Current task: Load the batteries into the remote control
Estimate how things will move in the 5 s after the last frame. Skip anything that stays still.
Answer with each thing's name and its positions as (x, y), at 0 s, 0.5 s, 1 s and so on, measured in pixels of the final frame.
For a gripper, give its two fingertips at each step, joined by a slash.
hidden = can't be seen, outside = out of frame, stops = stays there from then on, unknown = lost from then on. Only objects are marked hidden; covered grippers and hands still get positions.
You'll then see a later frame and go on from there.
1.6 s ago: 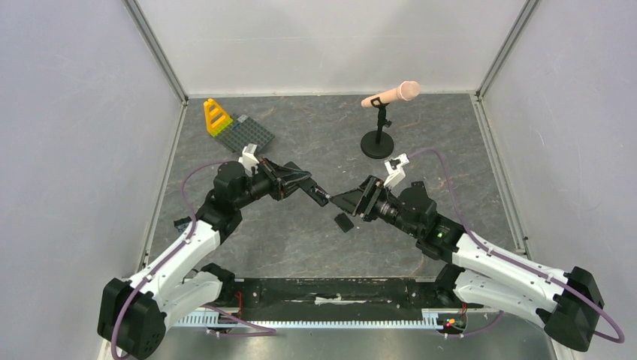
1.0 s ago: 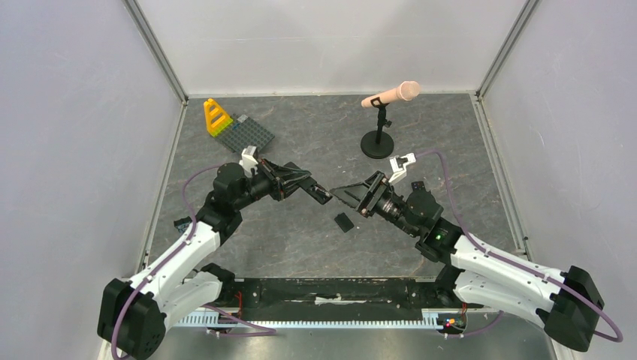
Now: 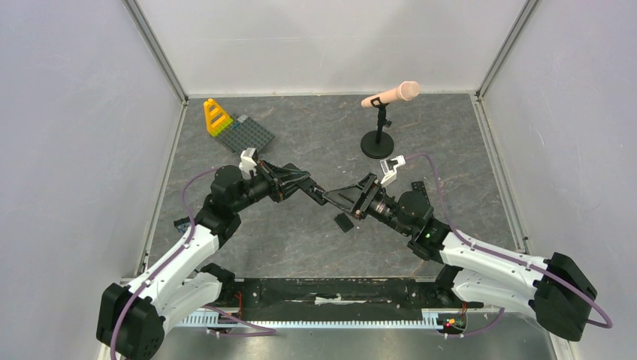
black remote control with open battery compartment: (306, 184) (308, 186) (310, 188) (312, 191) stops
small battery: (317, 193) (319, 197) (320, 202) (322, 207) (322, 209) (323, 209) (325, 208) stops
robot's left gripper: (309, 175)/(309, 174) (310, 177)/(310, 176) (312, 179)/(312, 179) (316, 183)/(317, 183) stops
robot's right gripper: (325, 193)/(329, 197) (322, 193)/(326, 198) (322, 198)/(328, 201) (323, 191)/(333, 187) (323, 204)/(333, 198) (322, 206)/(330, 201) (320, 201)/(328, 198) (320, 198)/(333, 197) (323, 203)/(330, 202) (322, 201)/(331, 201) (328, 197)/(341, 200)

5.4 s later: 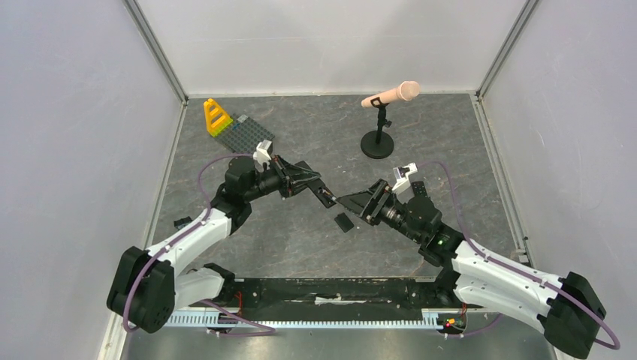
small battery: (327, 196) (326, 193) (326, 193) (326, 193) (326, 194) (326, 196) (324, 202) (321, 209) stops
robot's right gripper: (337, 199)/(344, 204) (334, 191)/(335, 199) (330, 188)/(331, 196) (328, 189)/(329, 197) (326, 191)/(326, 197) (325, 194)/(325, 196) (326, 194)/(328, 203) (317, 201)/(326, 197) (319, 208)/(328, 199) (317, 209)/(324, 203) (317, 209)/(323, 203)

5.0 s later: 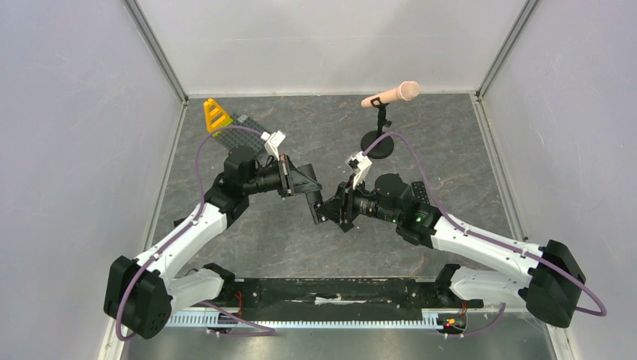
black remote control with open battery compartment: (313, 193) (275, 183) (244, 187) (237, 191) (239, 192) (254, 195) (282, 199) (295, 199) (294, 199) (292, 198) (289, 197)
small battery: (318, 212) (285, 197) (255, 200) (248, 204) (249, 205) (264, 209) (289, 216) (301, 217) (301, 217) (299, 216) (297, 215)
small battery: hidden hidden hidden hidden hidden hidden (341, 197) (350, 204) (357, 210) (365, 211) (371, 208)
robot's left gripper: (320, 186)/(320, 186) (286, 172)/(287, 172) (240, 175)/(241, 175) (236, 180)/(237, 179) (237, 180)/(238, 180) (254, 183)/(255, 183) (297, 193)/(297, 194) (303, 193)/(304, 193) (304, 192)/(304, 193) (302, 193)/(302, 193) (297, 189)/(297, 190)
robot's right gripper: (317, 209)/(323, 203) (316, 205)/(330, 196) (279, 207)/(295, 198) (276, 204)/(287, 198) (281, 198)/(287, 195) (292, 196)/(292, 196) (334, 197)/(334, 197) (364, 211)/(365, 210) (375, 212)/(376, 211) (371, 215)/(379, 205) (372, 212)/(383, 216)

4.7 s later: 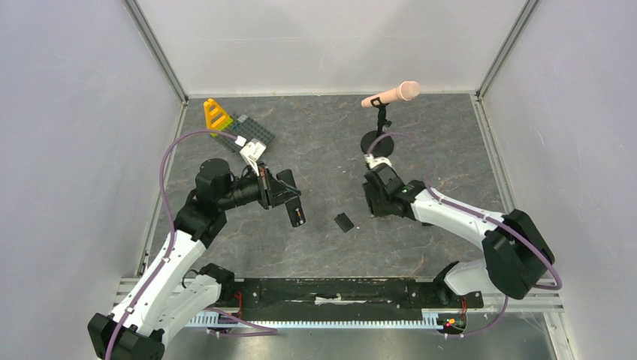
black remote control with open battery compartment: (291, 197) (288, 198) (287, 203) (282, 200) (279, 198) (278, 198) (277, 197) (277, 197) (280, 199) (297, 202) (320, 196)
small battery: (298, 215) (296, 215) (294, 219) (290, 215) (288, 213) (287, 213) (286, 212) (286, 211) (289, 213) (305, 218) (329, 214)
small battery: (371, 212) (371, 205) (375, 210) (376, 210) (377, 210) (375, 210) (376, 211) (375, 210) (380, 205) (384, 191) (359, 182)
robot's left gripper: (299, 190)/(299, 190) (294, 191)/(295, 191) (292, 195)/(293, 196) (288, 191)/(289, 191) (284, 188)/(285, 189) (283, 189)/(284, 189) (282, 188)/(283, 188) (281, 188)/(282, 188) (281, 189)/(282, 189) (303, 195)/(303, 195) (328, 186)/(328, 186)
robot's right gripper: (373, 210)/(384, 207) (370, 204)/(378, 211) (375, 202)/(378, 215) (378, 203)/(381, 219) (383, 206)/(385, 218) (384, 210)/(384, 213) (382, 197)/(384, 211) (380, 204)/(382, 212) (385, 205)/(385, 206) (395, 185)/(396, 185) (361, 174)/(361, 174)

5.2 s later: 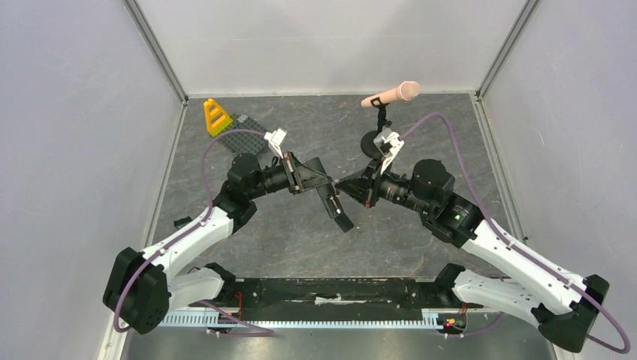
small battery: (336, 189) (330, 200) stops
robot's right gripper: (337, 181)/(338, 181) (327, 195)/(327, 194) (327, 194)/(327, 194) (326, 194)/(326, 194) (327, 197)/(327, 196) (326, 199)/(329, 196) (321, 199)/(337, 186) (333, 182)/(359, 176) (332, 191)/(350, 203) (324, 182)/(338, 199) (325, 188)/(333, 201)

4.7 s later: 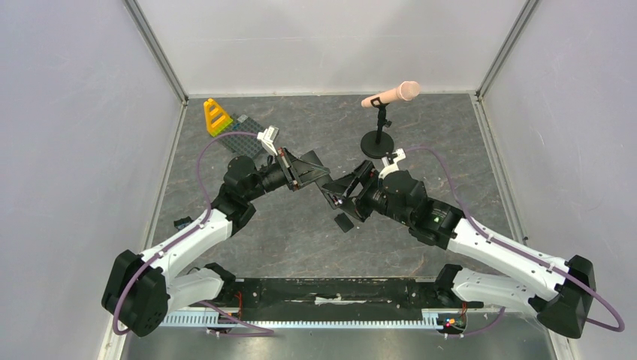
black remote control with open battery compartment: (323, 180) (323, 180) (323, 180) (322, 180) (301, 186) (283, 200) (283, 203) (284, 203) (285, 198) (291, 194) (294, 183)
black battery cover: (343, 222) (343, 222) (343, 222) (343, 222) (343, 222) (343, 222) (343, 222) (343, 222) (343, 222) (342, 219) (329, 194)
small battery: (335, 198) (335, 198) (335, 198) (334, 198) (314, 202) (296, 214) (296, 217) (296, 217) (297, 211) (302, 208) (304, 200)
small battery: (331, 199) (331, 199) (331, 199) (330, 199) (311, 204) (293, 216) (293, 219) (293, 219) (294, 213) (299, 210) (300, 202)
robot's left gripper: (329, 170)/(329, 170) (328, 171)/(329, 170) (328, 171)/(328, 171) (327, 171)/(327, 170) (307, 176)/(308, 176) (286, 192)/(286, 191) (284, 195)/(285, 194) (285, 195)/(286, 194) (286, 190)/(286, 189) (294, 186)/(295, 185) (300, 175)/(301, 175)
robot's right gripper: (324, 186)/(336, 201) (325, 190)/(331, 201) (326, 192)/(330, 200) (326, 187)/(337, 203) (338, 192)/(357, 196) (345, 229)/(368, 216) (346, 238)/(365, 222) (342, 229)/(357, 218) (346, 226)/(354, 220) (345, 224)/(353, 219) (330, 202)/(337, 194)

